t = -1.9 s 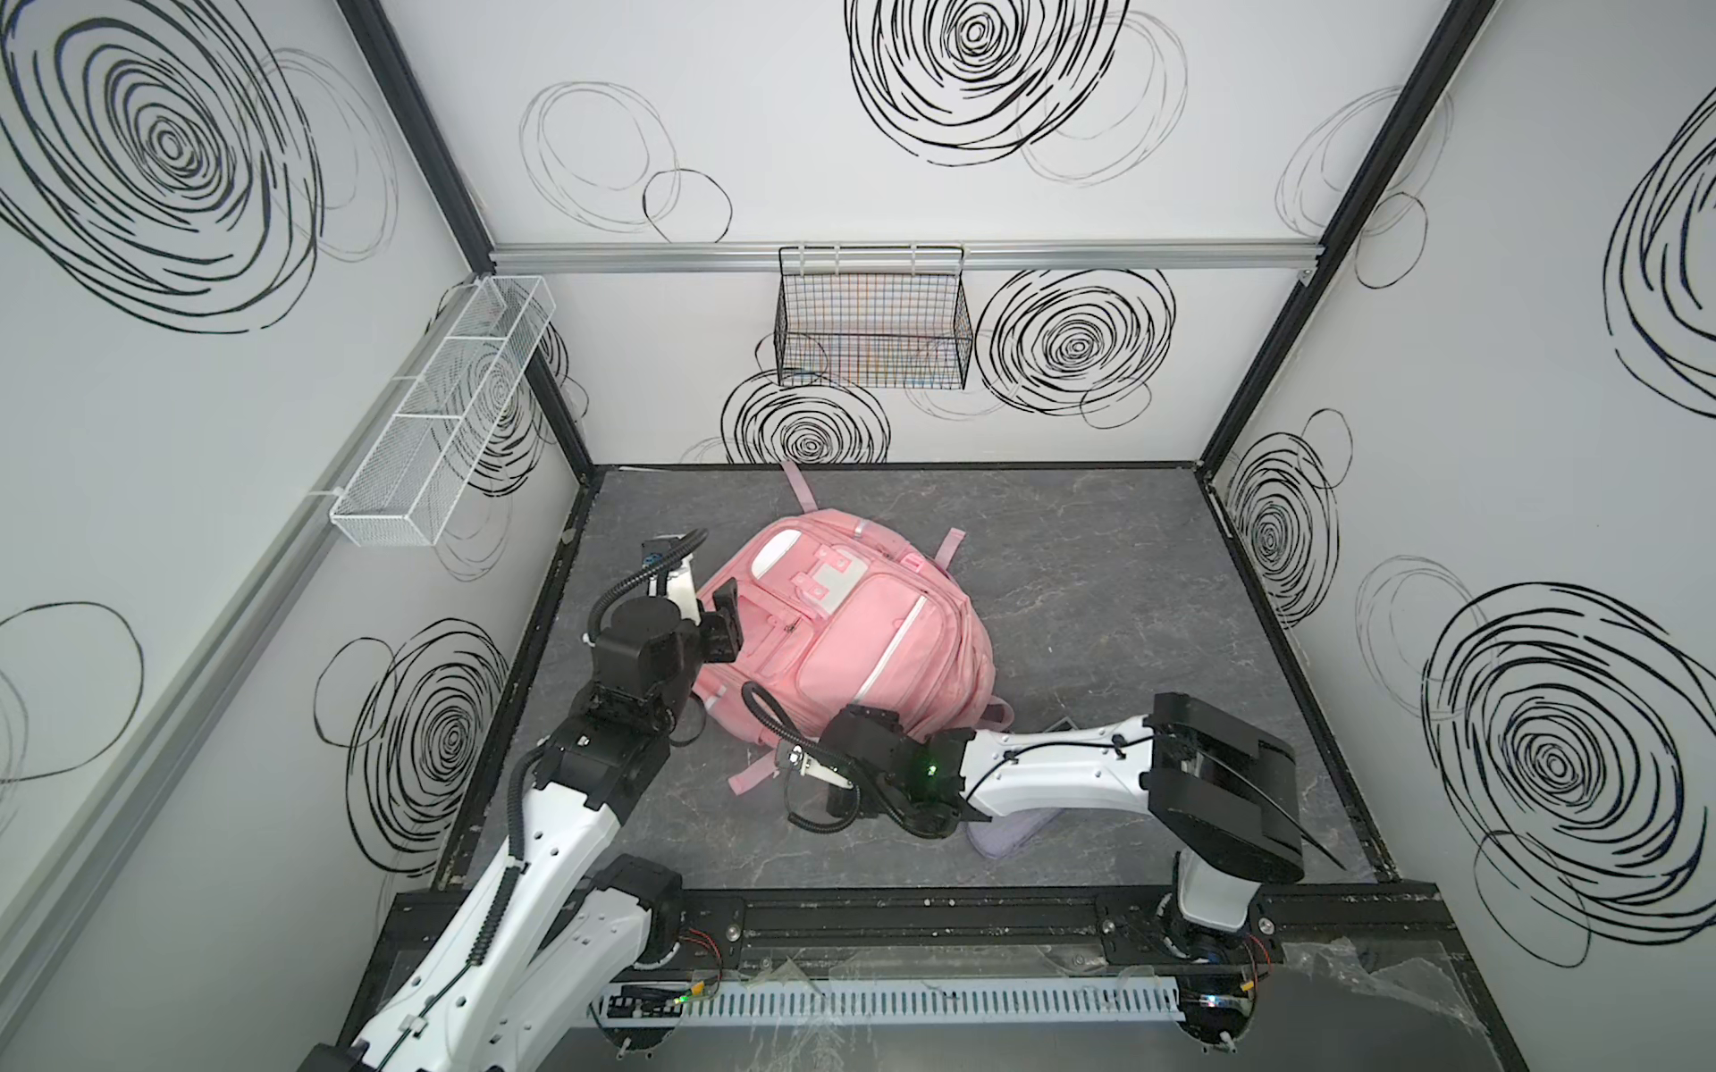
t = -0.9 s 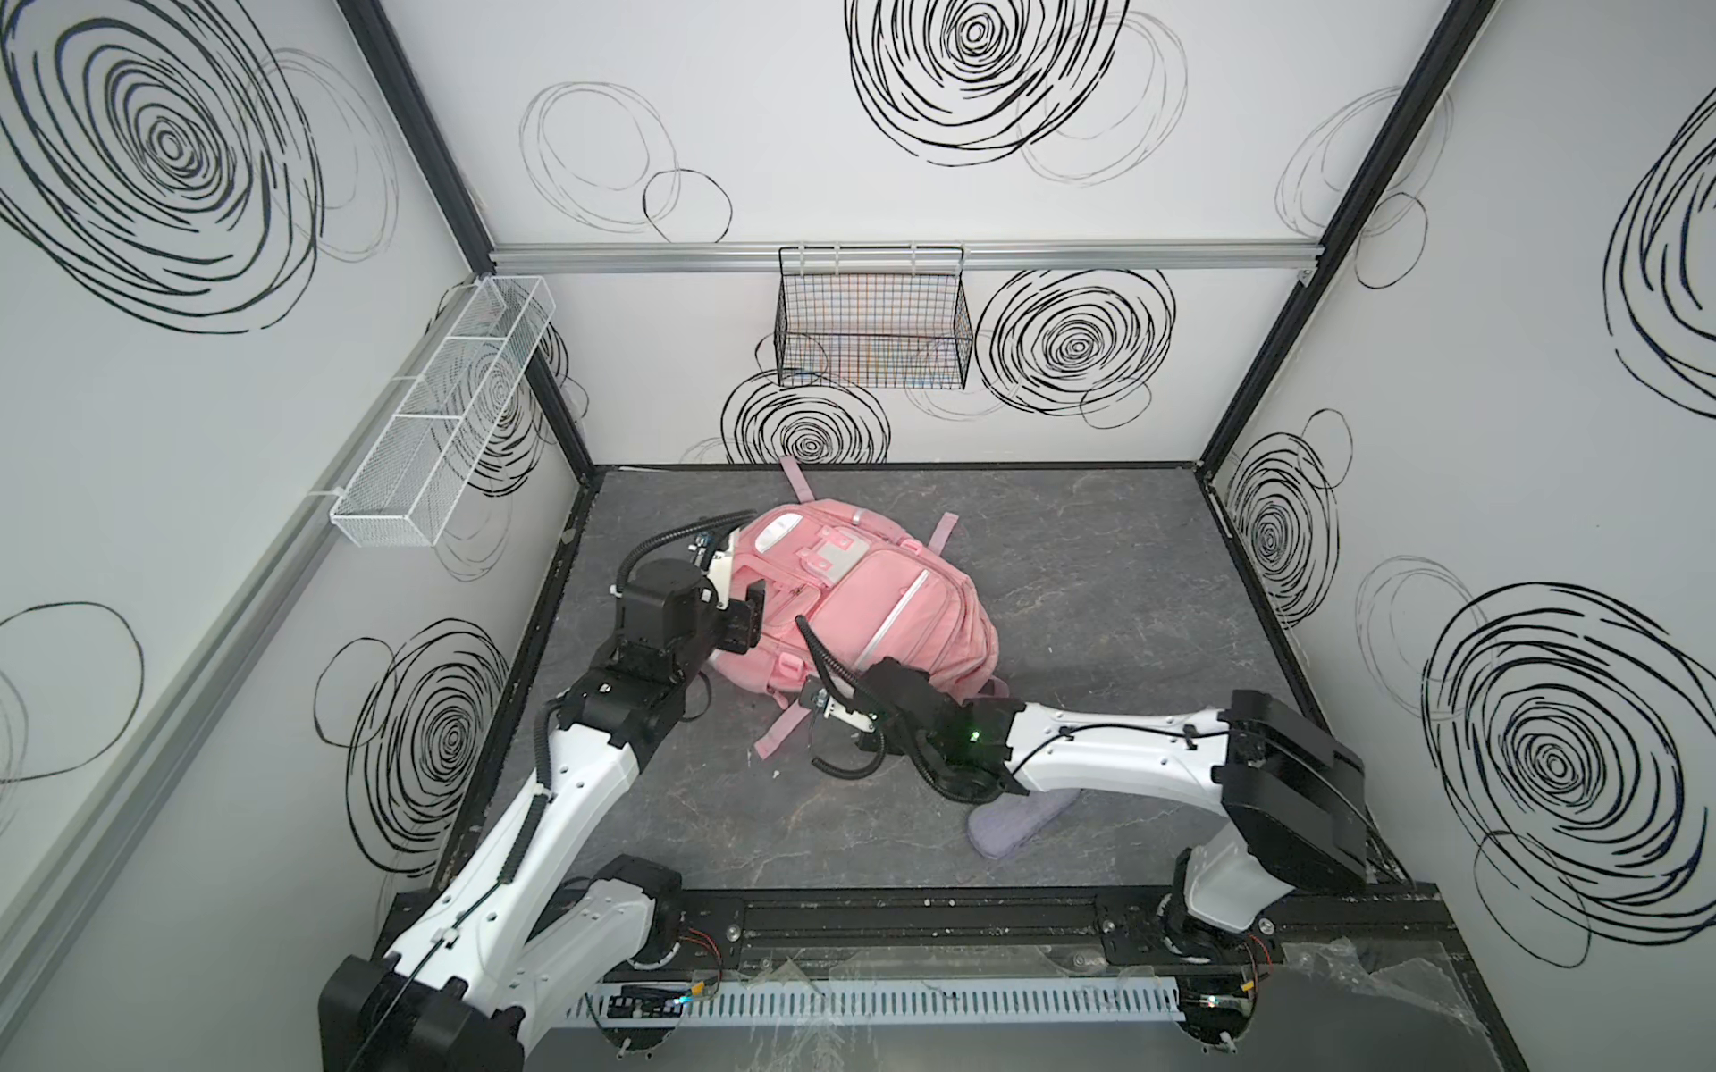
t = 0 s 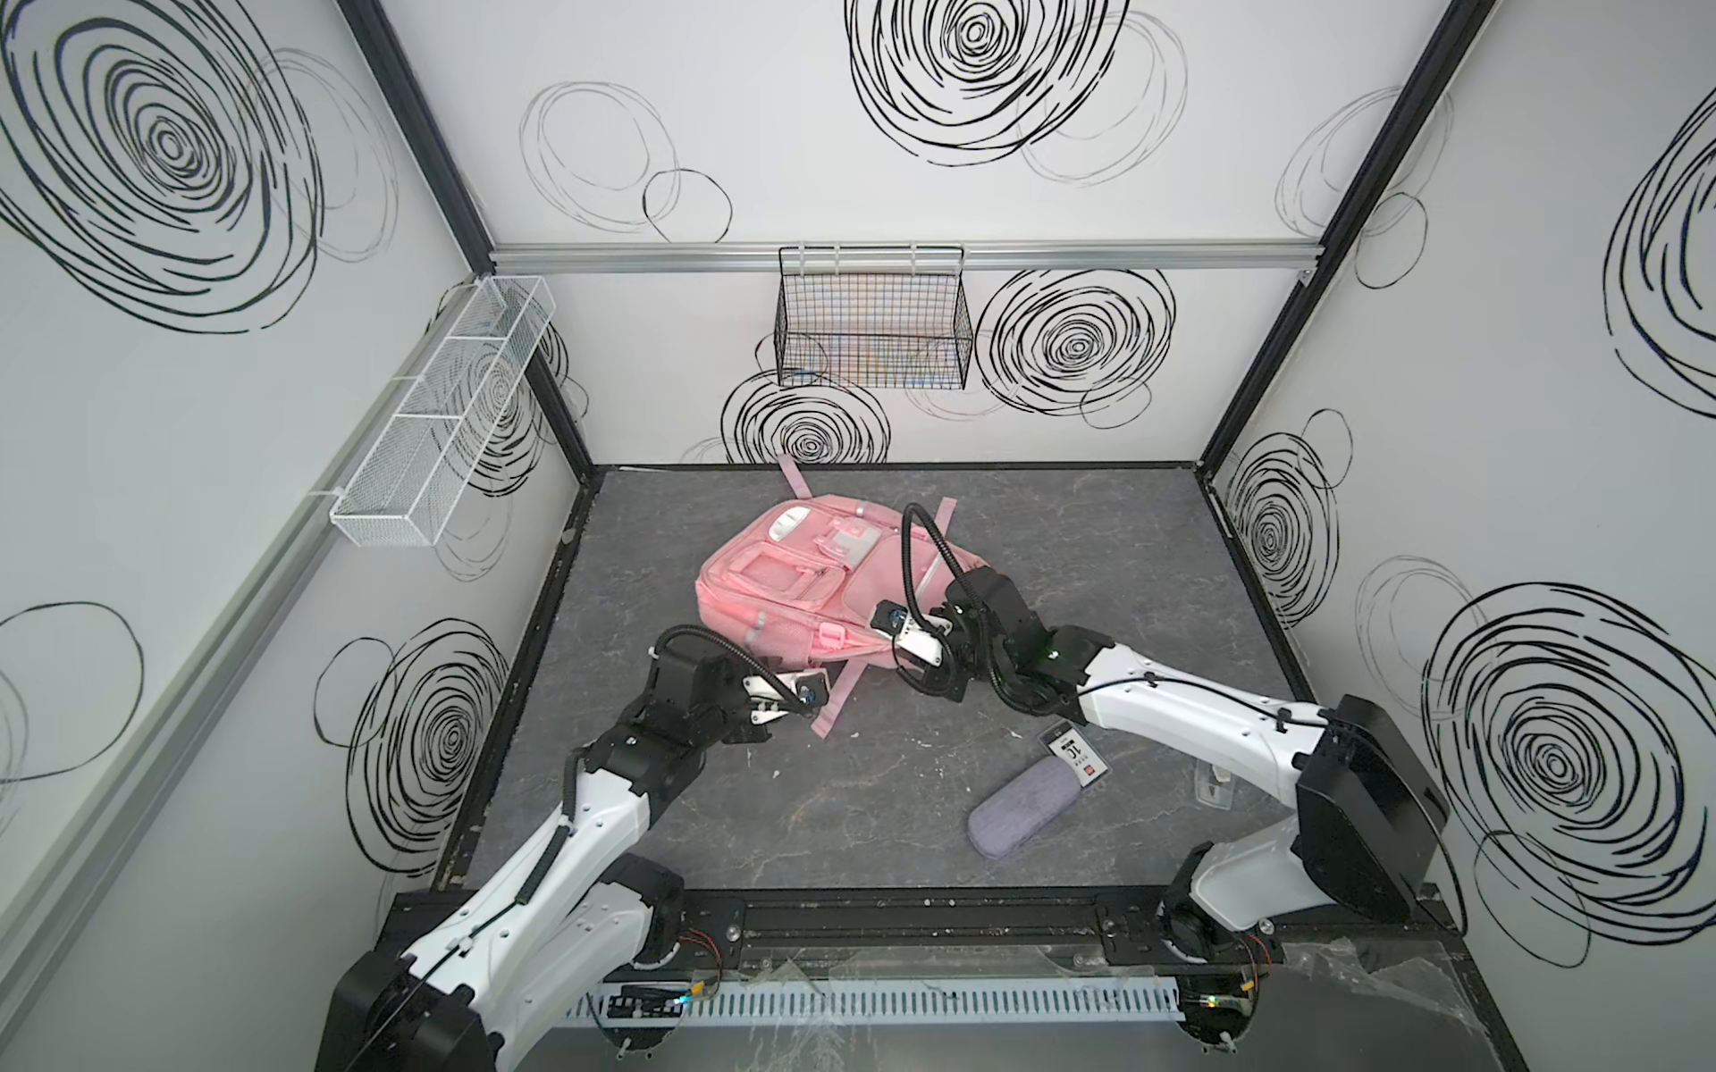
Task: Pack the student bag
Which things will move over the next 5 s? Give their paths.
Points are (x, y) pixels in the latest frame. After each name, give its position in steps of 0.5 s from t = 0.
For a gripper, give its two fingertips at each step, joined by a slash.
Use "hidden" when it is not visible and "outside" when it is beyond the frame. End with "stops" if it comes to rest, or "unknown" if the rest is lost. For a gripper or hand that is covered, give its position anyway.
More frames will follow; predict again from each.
robot's left gripper: (781, 660)/(786, 681) (782, 621)/(794, 666) (797, 642)/(797, 644) (809, 643)/(809, 644) (813, 644)/(813, 645) (815, 643)/(815, 644) (816, 642)/(817, 644) (813, 642)/(814, 643) (804, 646)/(805, 648) (778, 627)/(779, 628) (756, 592)/(798, 652)
robot's right gripper: (896, 651)/(898, 644) (898, 649)/(900, 643) (902, 645)/(907, 632) (859, 670)/(877, 644) (828, 701)/(852, 682) (824, 684)/(850, 670) (821, 669)/(833, 663) (827, 681)/(831, 678) (848, 703)/(850, 702) (892, 715)/(894, 714) (857, 719)/(858, 717)

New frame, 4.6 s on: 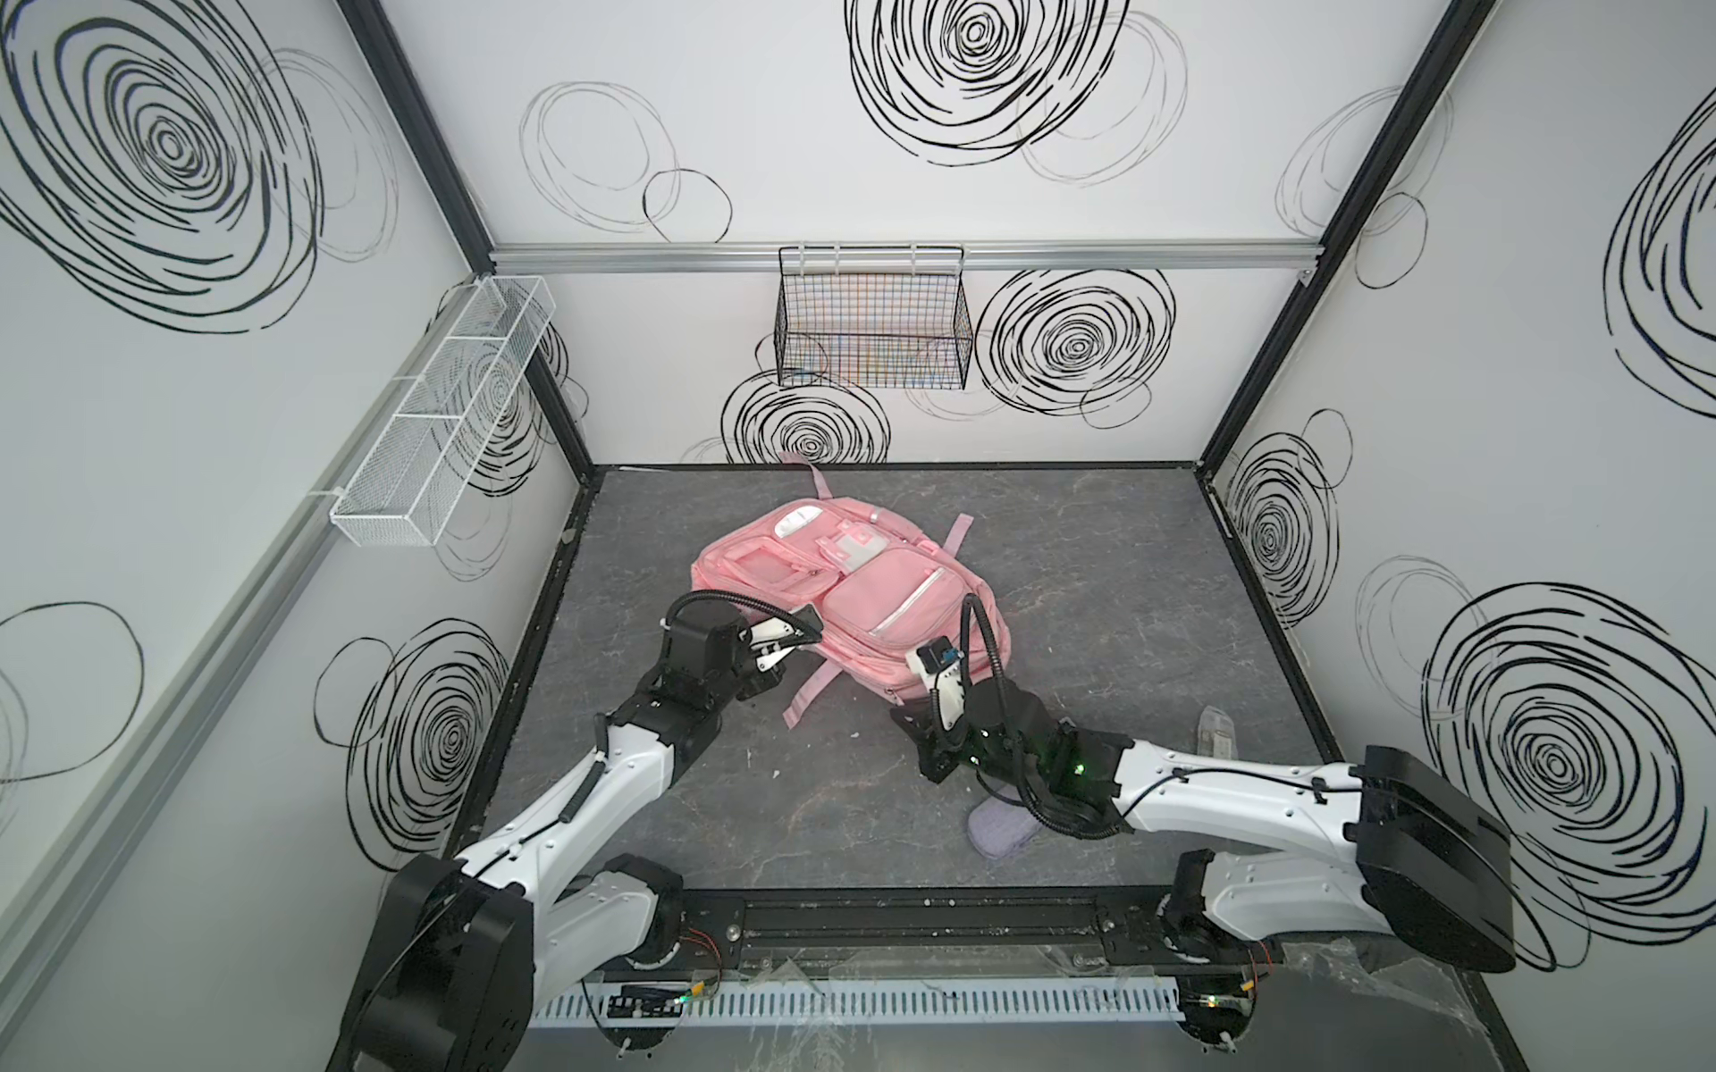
pink backpack: (853, 598) (848, 605) (842, 612) (838, 618) (834, 623) (829, 629) (820, 636) stops
robot's left gripper: (769, 621)/(770, 623) (795, 615)/(824, 684) (832, 659)/(840, 730) (833, 685)/(833, 685) (810, 651)/(811, 654) (805, 629)/(829, 700) (858, 680)/(863, 725) (834, 694)/(835, 699) (813, 665)/(829, 714) (893, 704)/(902, 735) (884, 709)/(884, 710)
robot's right gripper: (889, 718)/(891, 716) (853, 727)/(854, 725) (847, 731)/(848, 730) (850, 726)/(851, 724) (917, 695)/(918, 694) (924, 703)/(925, 702) (889, 742)/(891, 741) (926, 691)/(927, 690) (959, 684)/(960, 683) (907, 724)/(909, 723) (912, 710)/(913, 710)

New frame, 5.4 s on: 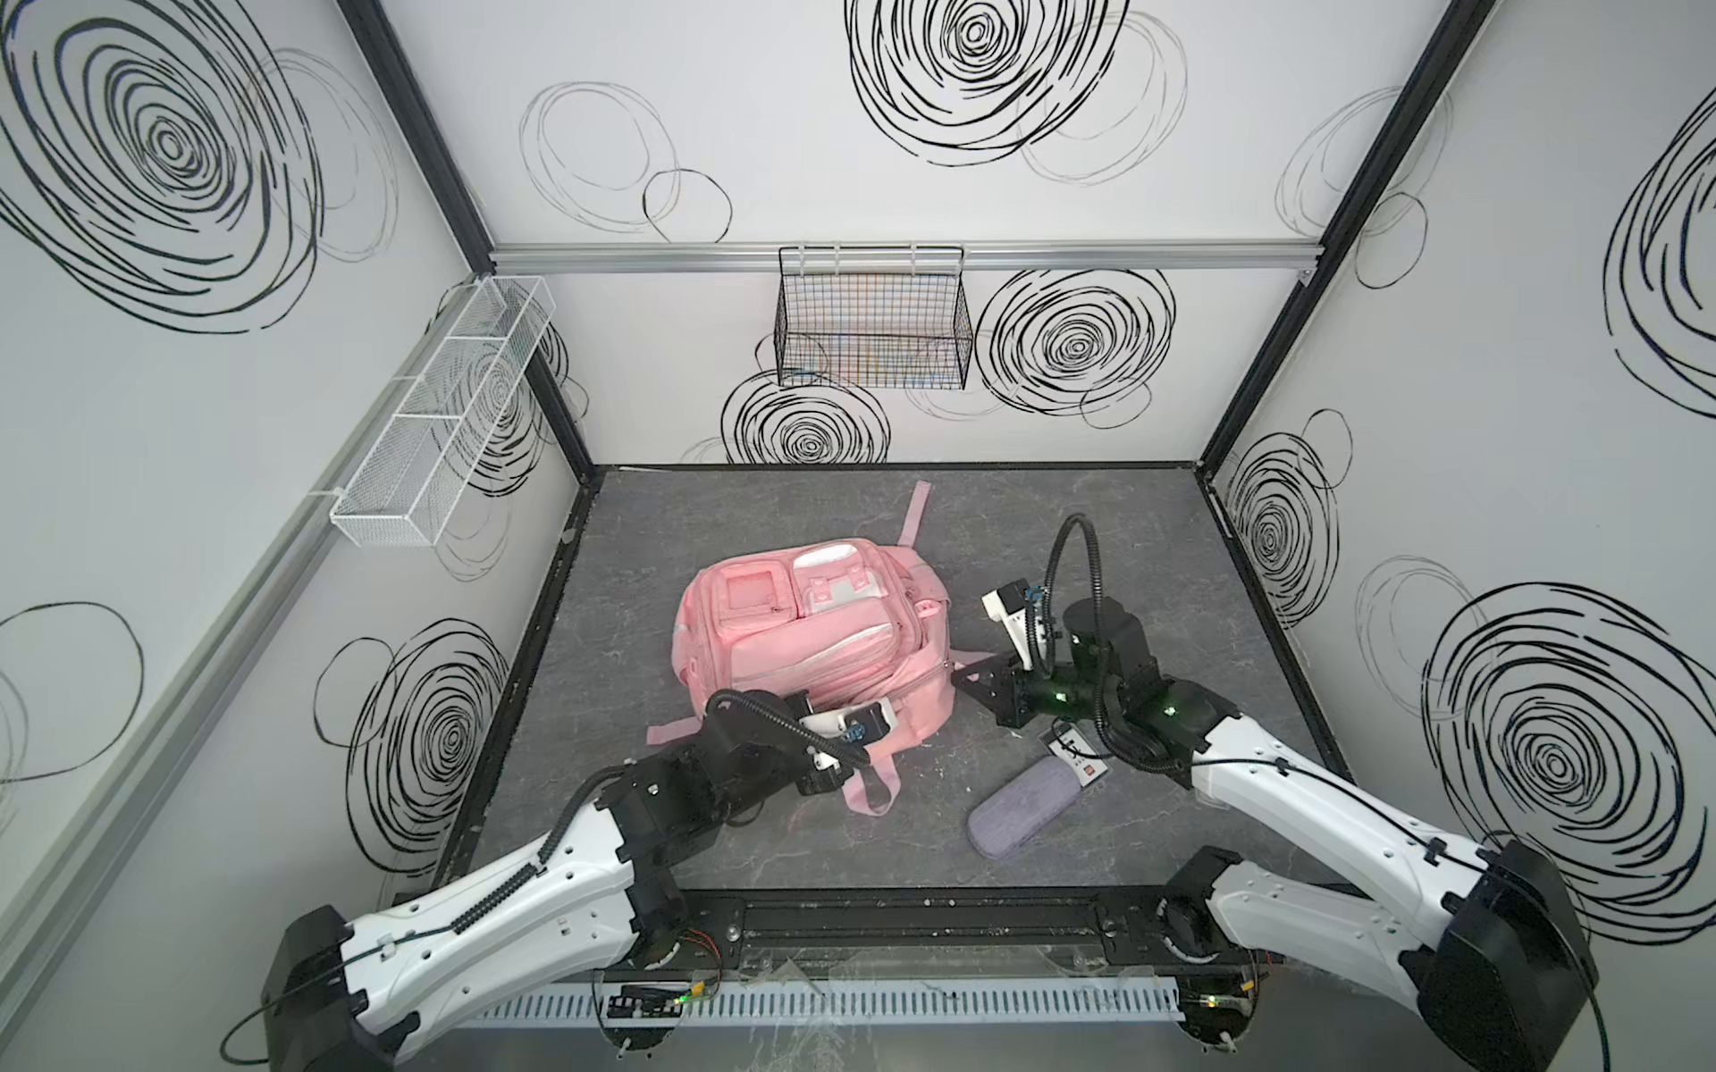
robot's left gripper: (866, 707)/(867, 708) (854, 721)/(854, 722) (844, 679)/(875, 745) (777, 630)/(828, 640) (763, 682)/(812, 672) (775, 701)/(823, 686) (776, 699)/(825, 684) (819, 602)/(865, 590) (839, 602)/(879, 585) (840, 595)/(876, 577) (836, 588)/(867, 568)
robot's right gripper: (956, 675)/(956, 675) (975, 662)/(976, 661) (978, 636)/(1004, 635) (948, 645)/(966, 637) (916, 623)/(936, 626) (914, 609)/(928, 621) (917, 602)/(920, 607) (924, 604)/(925, 604) (924, 603)/(926, 603) (927, 604)/(929, 604) (914, 652)/(915, 652)

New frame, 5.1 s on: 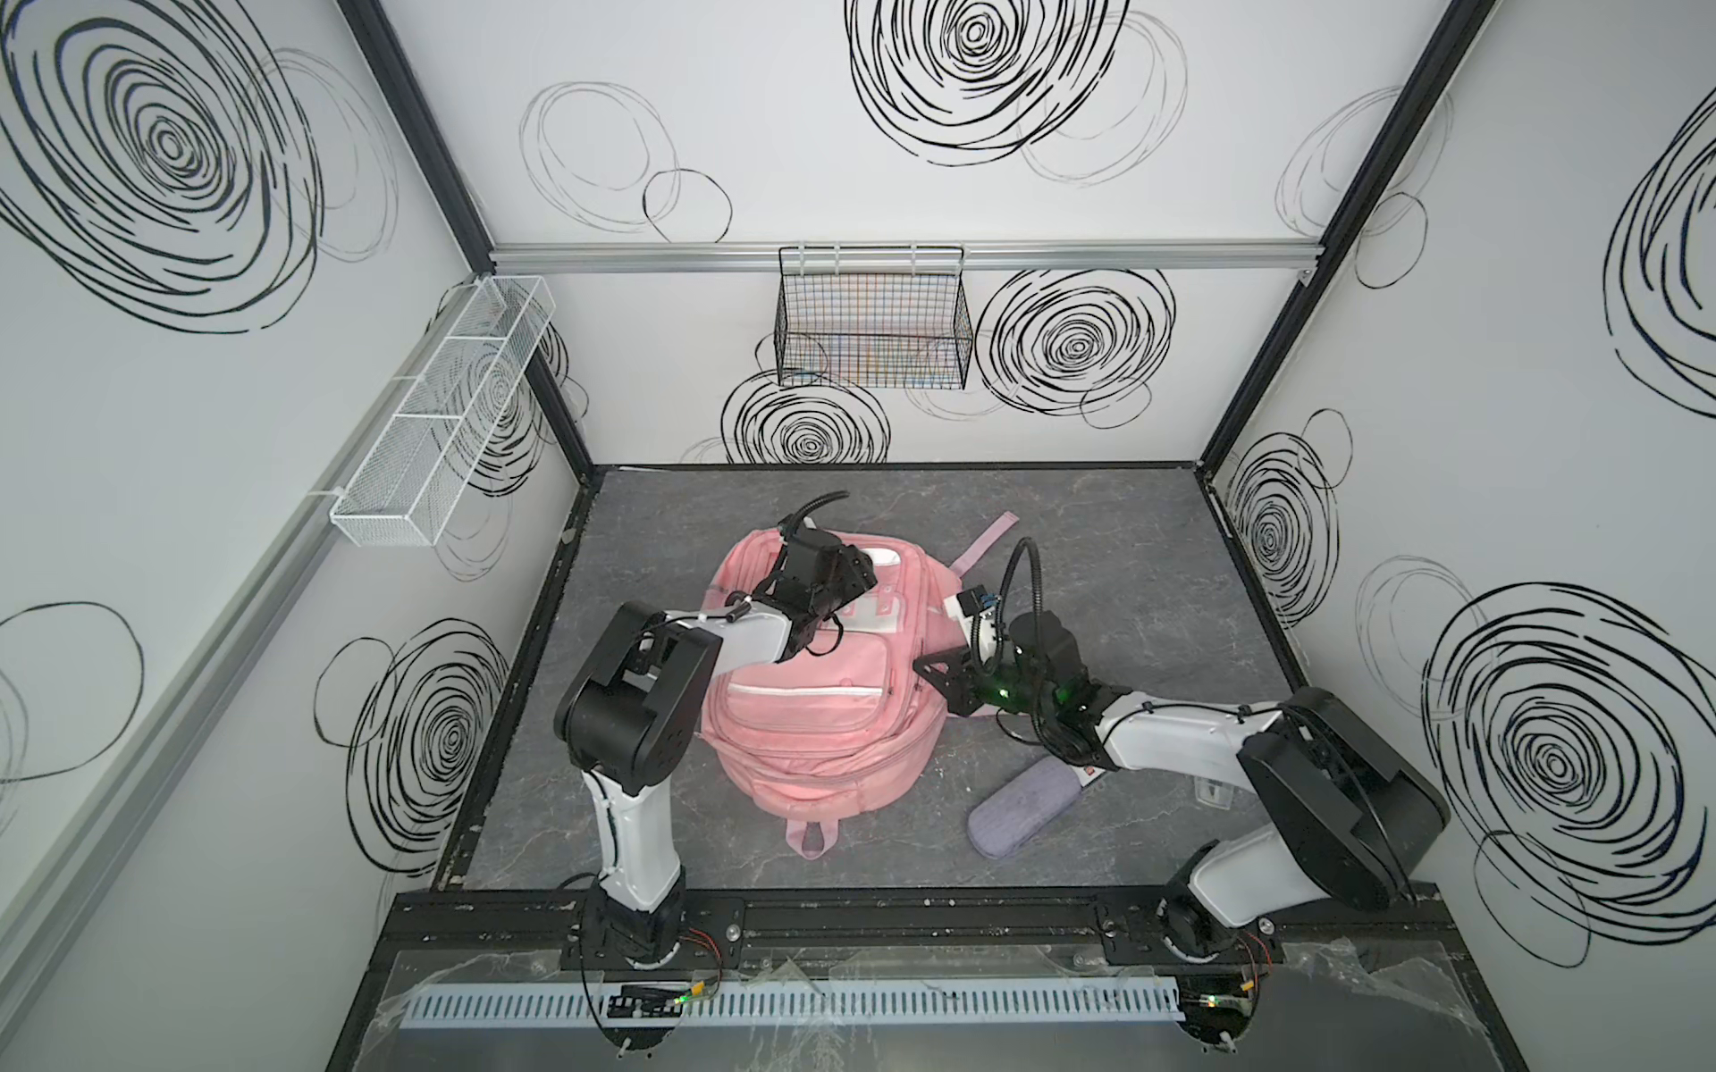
pink backpack: (828, 670) (828, 666) (827, 662) (826, 659) (826, 659) (827, 654) (818, 643) stops
robot's left gripper: (836, 587)/(867, 566) (805, 590)/(852, 574) (886, 602)/(935, 635) (868, 634)/(918, 665) (883, 659)/(926, 688) (900, 667)/(902, 668) (885, 626)/(887, 626) (887, 606)/(889, 606) (878, 575)/(880, 574) (874, 566)/(876, 565) (863, 566)/(864, 565)
robot's right gripper: (914, 668)/(915, 668) (935, 610)/(936, 610) (928, 586)/(929, 586) (928, 592)/(929, 592) (928, 592)/(929, 591) (930, 591)/(931, 591) (934, 615)/(934, 614) (928, 653)/(929, 652) (895, 695)/(895, 694) (826, 728)/(827, 727) (790, 721)/(791, 720)

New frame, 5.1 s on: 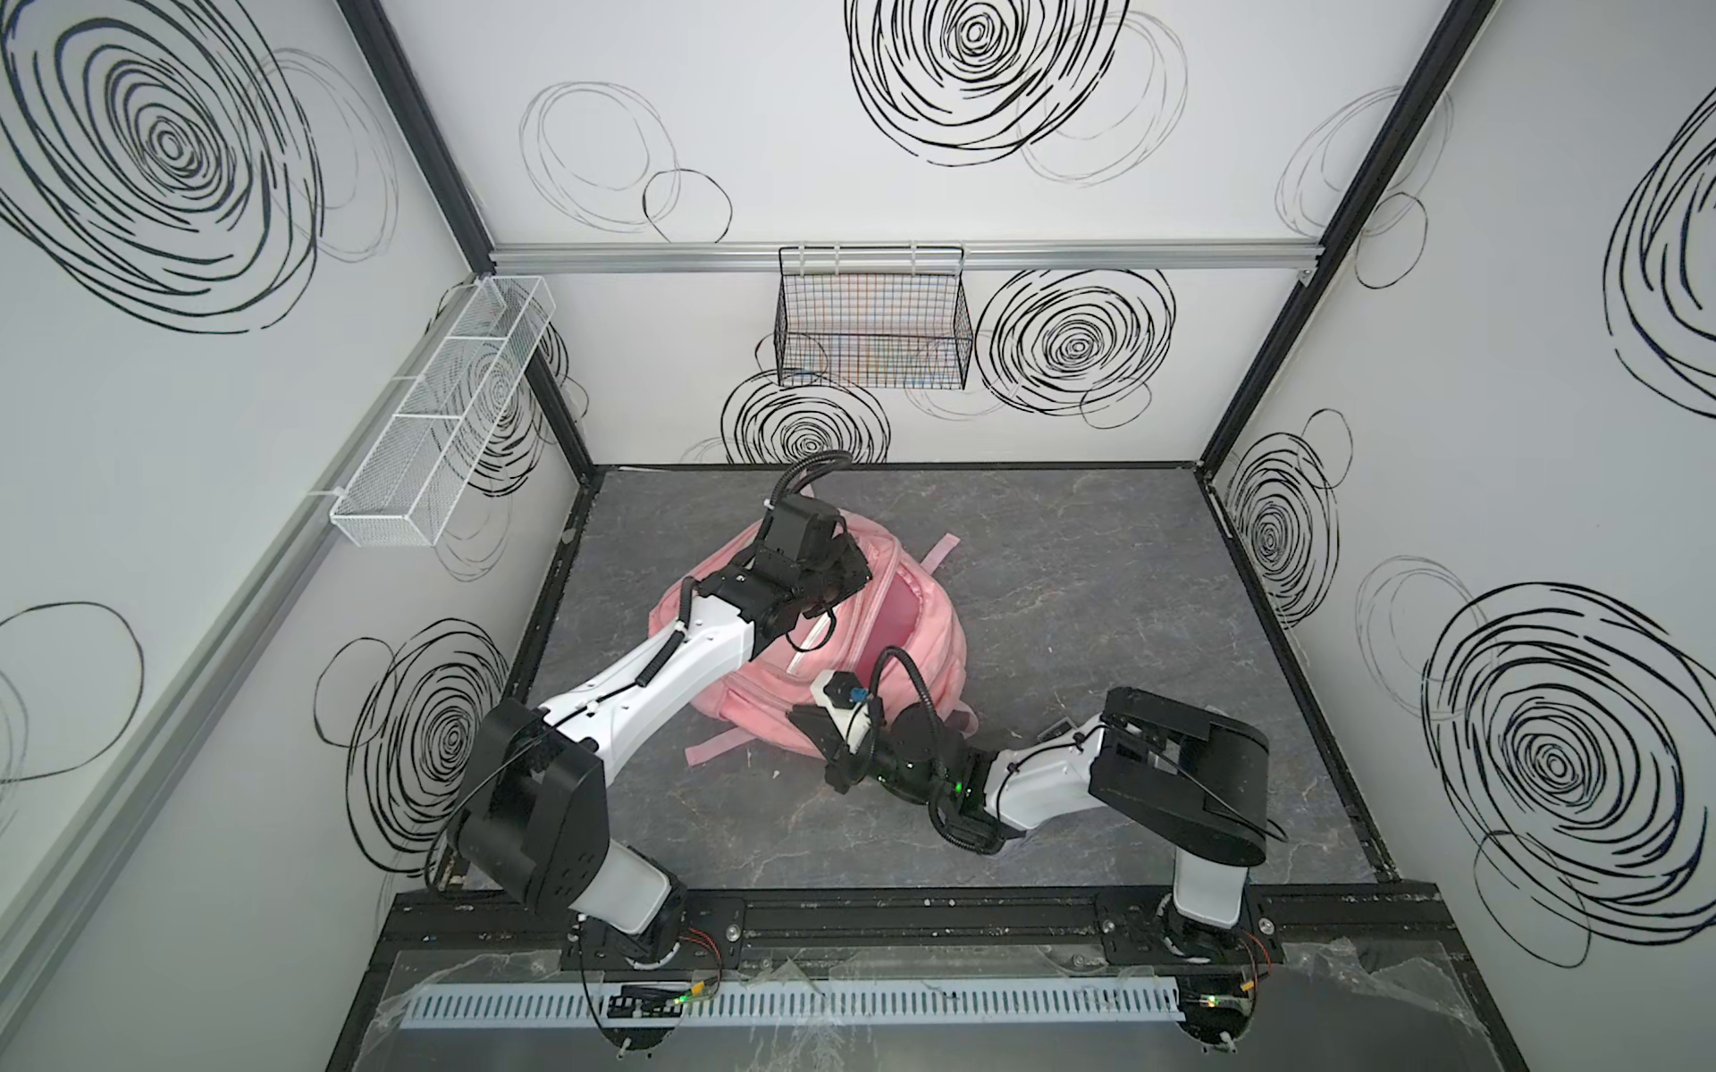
robot's left gripper: (860, 563)/(861, 562) (850, 551)/(851, 550) (828, 535)/(829, 533) (836, 542)/(837, 540) (846, 543)/(847, 541) (865, 535)/(867, 533) (874, 554)/(876, 553) (869, 592)/(908, 595) (852, 594)/(911, 621) (847, 594)/(906, 622) (840, 590)/(896, 614)
robot's right gripper: (790, 720)/(791, 719) (791, 712)/(792, 711) (816, 709)/(817, 708) (780, 717)/(781, 715) (753, 745)/(765, 725) (811, 827)/(834, 786) (869, 795)/(905, 767) (954, 788)/(1018, 787) (983, 786)/(1051, 817) (999, 780)/(1060, 822) (1008, 780)/(1060, 818)

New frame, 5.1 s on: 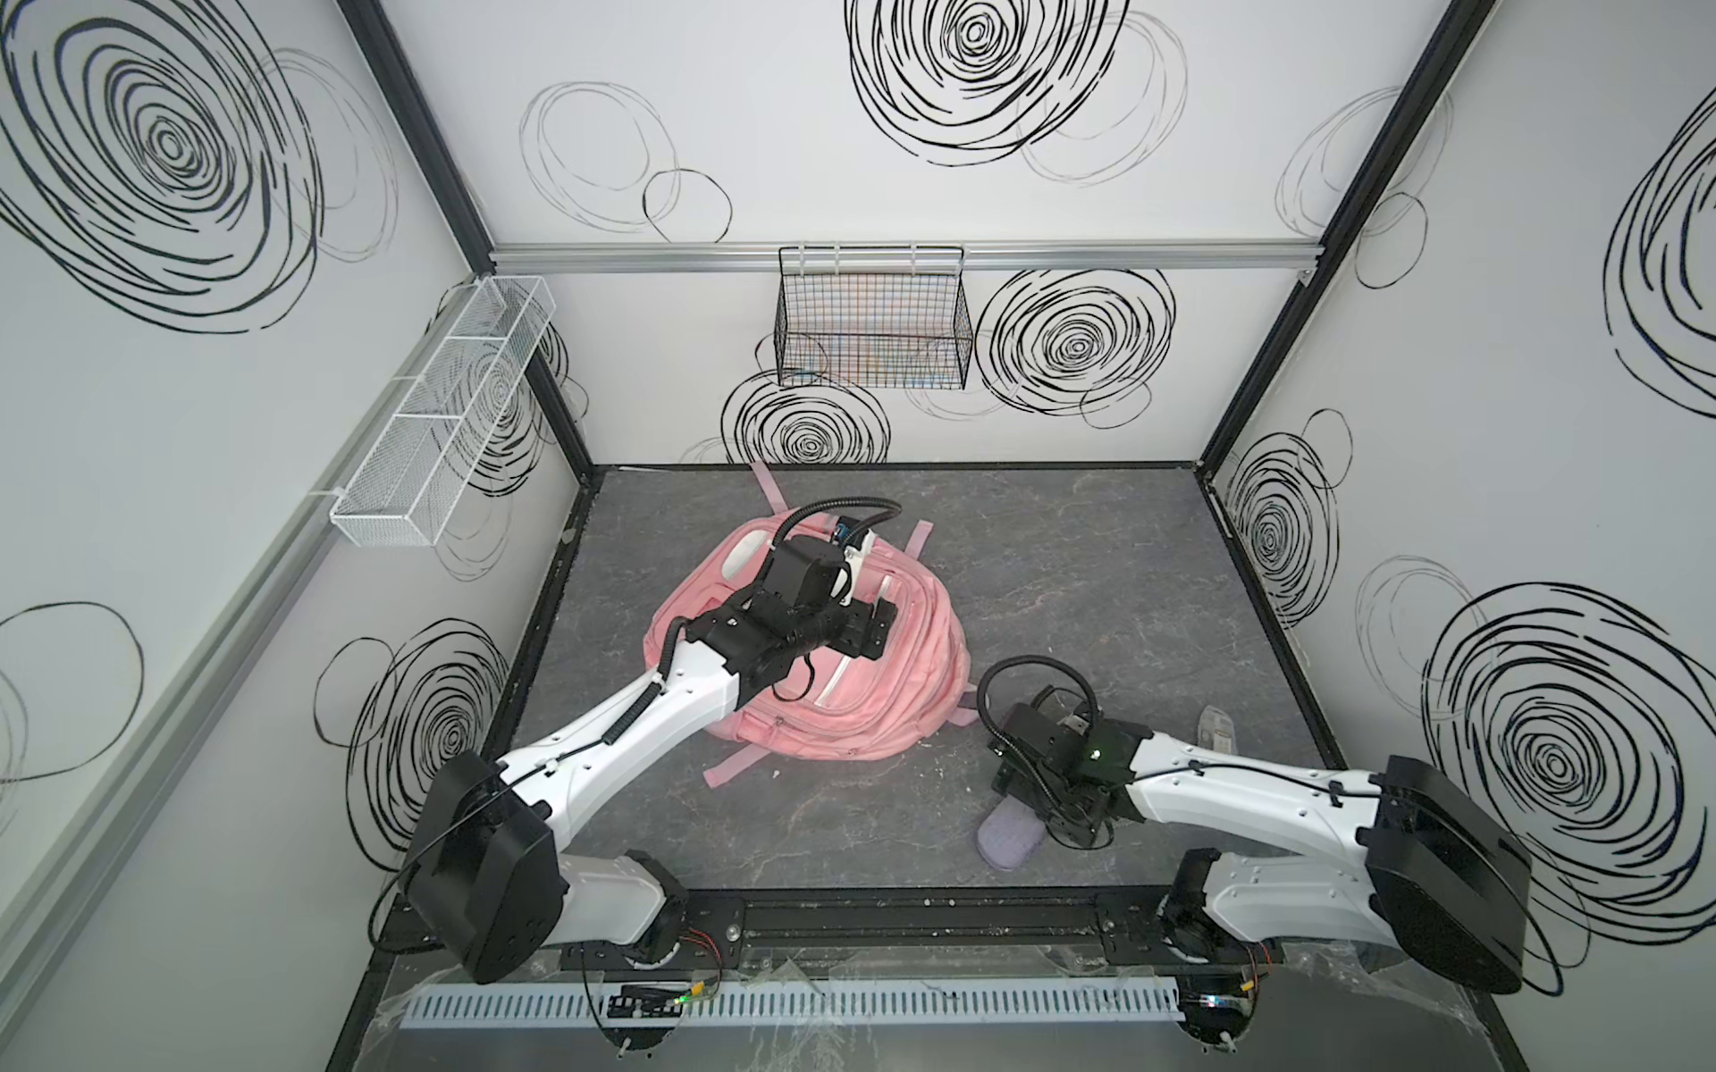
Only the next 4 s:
pink backpack: (812, 641) (811, 638) (810, 636) (801, 631) (791, 625) (780, 619) (786, 621) (793, 623) (799, 627)
purple pencil case: (1027, 809) (1027, 784) (1027, 758) (1025, 748) (1023, 743) (1022, 737) (1008, 718) (995, 700) (979, 683)
robot's left gripper: (839, 591)/(895, 613) (839, 592)/(894, 614) (867, 636)/(913, 660) (877, 637)/(878, 637) (870, 627)/(895, 641) (873, 640)/(897, 653) (875, 643)/(887, 651) (875, 634)/(877, 635) (871, 592)/(873, 593)
robot's right gripper: (1006, 781)/(1059, 816) (1001, 784)/(1042, 801) (1002, 725)/(1039, 742) (1006, 712)/(1042, 729) (1002, 707)/(1038, 723) (999, 706)/(1035, 722) (1002, 710)/(1037, 726) (1004, 705)/(1038, 722) (920, 631)/(950, 649)

